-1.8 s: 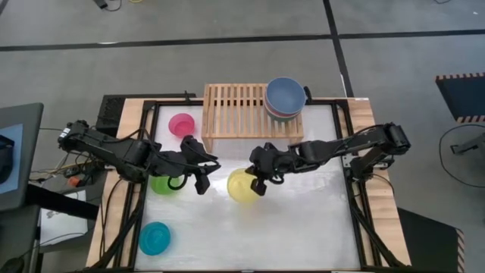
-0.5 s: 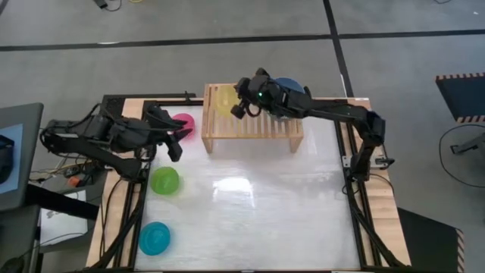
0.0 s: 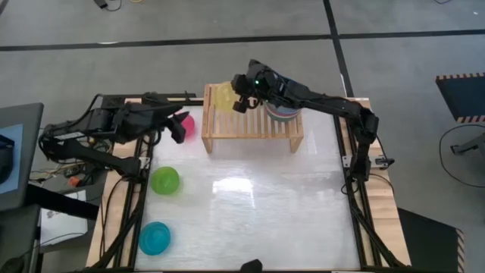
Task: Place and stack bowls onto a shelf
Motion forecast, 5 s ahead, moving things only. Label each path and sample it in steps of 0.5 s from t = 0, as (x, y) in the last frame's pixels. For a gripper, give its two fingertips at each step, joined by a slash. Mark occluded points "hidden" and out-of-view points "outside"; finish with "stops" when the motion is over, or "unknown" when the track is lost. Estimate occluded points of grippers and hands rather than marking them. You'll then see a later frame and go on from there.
yellow translucent bowl: (226, 96) (229, 101) (231, 107) (232, 112) stops
pink translucent bowl: (182, 125) (182, 125) (182, 125) (182, 125) (182, 125) (182, 125) (182, 125) (178, 124) (178, 124) (177, 126) (177, 136)
robot's left gripper: (184, 106)/(189, 111) (193, 105)/(198, 109) (198, 109)/(203, 113) (198, 110)/(203, 114) (185, 105)/(190, 108) (177, 106)/(182, 108) (170, 114)/(176, 113) (171, 121)/(177, 121) (172, 113)/(177, 114) (171, 115)/(176, 116) (173, 120)/(178, 121)
robot's right gripper: (233, 82)/(233, 82) (232, 90)/(232, 89) (235, 92)/(235, 90) (233, 92)/(234, 87) (245, 82)/(248, 75) (253, 97)/(256, 91) (270, 96)/(274, 90) (280, 100)/(284, 95) (283, 99)/(286, 94) (282, 101)/(286, 96) (281, 103)/(284, 98)

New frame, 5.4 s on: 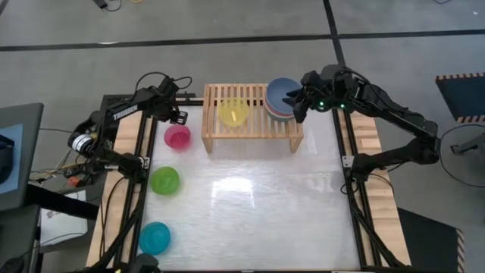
pink translucent bowl: (177, 136) (178, 140) (179, 146) (180, 149) (181, 149) (202, 162) (216, 172) stops
robot's left gripper: (170, 120)/(175, 121) (170, 130)/(175, 132) (174, 134)/(175, 134) (167, 137)/(172, 139) (172, 133)/(177, 135) (172, 146)/(174, 147) (174, 143)/(176, 144) (179, 142)/(182, 143) (195, 152)/(198, 153) (202, 166)/(205, 168) (203, 171)/(203, 171)
robot's right gripper: (282, 100)/(286, 95) (282, 105)/(285, 100) (282, 105)/(285, 100) (281, 107)/(284, 102) (281, 106)/(285, 101) (280, 110)/(283, 105) (278, 116)/(282, 111) stops

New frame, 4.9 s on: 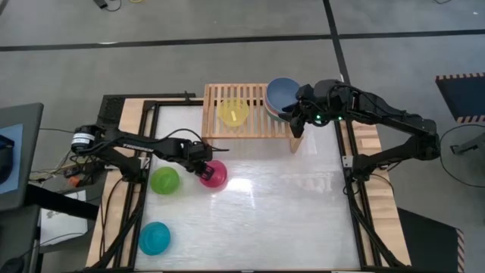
pink translucent bowl: (213, 174) (214, 168) (222, 112) (229, 105) (233, 110) stops
green translucent bowl: (164, 180) (164, 180) (164, 180) (164, 180) (164, 180) (164, 180) (164, 180) (165, 180) (166, 180) (167, 180) (182, 176)
robot's left gripper: (201, 169)/(204, 171) (206, 167)/(206, 167) (211, 98)/(211, 98) (224, 98)/(224, 98) (216, 91)/(221, 95) (186, 121)/(193, 126) (166, 163)/(172, 167) (164, 165)/(169, 170) (169, 162)/(174, 167) (163, 163)/(169, 167) (173, 170)/(174, 171)
robot's right gripper: (279, 116)/(282, 111) (279, 115)/(283, 110) (283, 113)/(286, 108) (287, 114)/(291, 109) (287, 113)/(291, 108) (283, 113)/(287, 108) (269, 118)/(273, 113) (269, 122)/(272, 117) (268, 122)/(272, 117) (268, 127)/(271, 122) (270, 132)/(273, 127)

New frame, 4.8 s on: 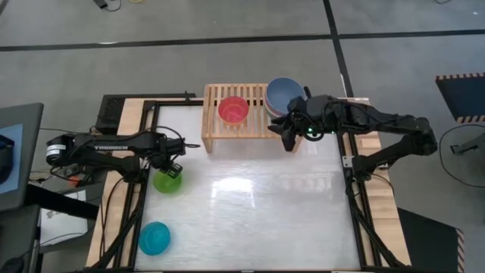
green translucent bowl: (167, 180) (204, 172) (221, 155) (221, 127) (225, 121) (228, 118) (231, 115) (234, 105) (236, 104) (236, 110) (236, 111)
robot's left gripper: (164, 167)/(167, 169) (195, 165)/(195, 165) (211, 147)/(211, 147) (208, 117)/(208, 117) (213, 108)/(213, 108) (219, 104)/(219, 104) (224, 108)/(224, 110) (196, 96)/(202, 104) (198, 102)/(205, 109) (200, 103)/(206, 110) (220, 123)/(223, 132)
robot's right gripper: (268, 128)/(271, 123) (281, 157)/(285, 151) (253, 158)/(257, 153) (235, 122)/(241, 115) (232, 113)/(236, 106) (237, 110)/(241, 103) (242, 102)/(242, 102) (241, 89)/(242, 88) (242, 95)/(242, 95) (239, 99)/(241, 94) (244, 87)/(249, 78)

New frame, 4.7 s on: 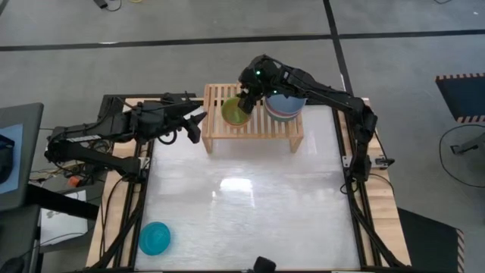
yellow translucent bowl: (236, 114) (236, 114) (236, 112) (236, 108) (235, 103) stops
pink translucent bowl: (236, 113) (236, 113) (236, 111) (236, 106) (235, 102) stops
green translucent bowl: (236, 111) (236, 111) (236, 110) (236, 105) (235, 100) stops
teal translucent bowl: (155, 238) (155, 238) (155, 238) (155, 238) (155, 238) (155, 238) (155, 238) (179, 196) (209, 144) (226, 109) (234, 87)
robot's left gripper: (201, 105)/(207, 112) (236, 131)/(238, 139) (245, 134)/(247, 139) (236, 116)/(239, 120) (206, 140)/(208, 145) (175, 201)/(174, 207) (160, 221)/(159, 227) (162, 220)/(162, 221) (206, 165)/(206, 165) (214, 74)/(214, 74) (224, 78)/(224, 78)
robot's right gripper: (236, 96)/(241, 88) (254, 83)/(259, 74) (279, 82)/(283, 74) (282, 86)/(287, 79) (273, 104)/(276, 97) (259, 123)/(262, 116) (262, 124)/(266, 117) (266, 123)/(270, 116) (287, 99)/(292, 93) (296, 98)/(301, 92) (299, 103)/(304, 97)

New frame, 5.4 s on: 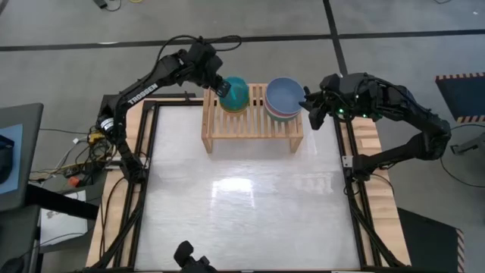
robot's left gripper: (222, 83)/(223, 83) (222, 80)/(229, 85) (229, 89)/(232, 96) (198, 120)/(199, 124) (195, 144)/(195, 145) (193, 152)/(193, 153) (188, 155)/(188, 155) (190, 160)/(190, 160) stops
robot's right gripper: (299, 104)/(304, 98) (299, 105)/(304, 99) (288, 127)/(291, 121) (270, 150)/(270, 146) (297, 149)/(297, 149) (309, 155)/(309, 155) (310, 158)/(310, 158) (305, 162)/(305, 162) stops

